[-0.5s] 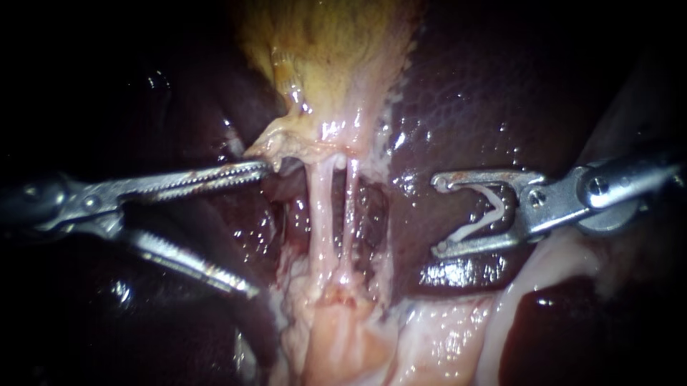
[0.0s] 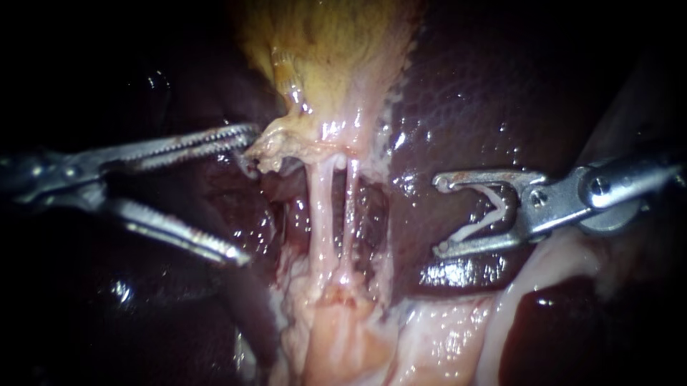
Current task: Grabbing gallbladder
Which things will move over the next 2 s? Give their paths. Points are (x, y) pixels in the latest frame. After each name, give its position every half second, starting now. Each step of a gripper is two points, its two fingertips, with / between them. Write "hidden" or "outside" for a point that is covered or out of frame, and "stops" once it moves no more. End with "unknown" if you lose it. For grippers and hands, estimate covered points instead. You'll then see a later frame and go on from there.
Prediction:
yellow gallbladder: (331, 66) (331, 66) (333, 66) (328, 62) (318, 57)
left gripper: (255, 132)/(248, 259) (270, 103)/(272, 194) (293, 126)/(293, 149) (277, 110)/(277, 121) (238, 79)/(237, 91)

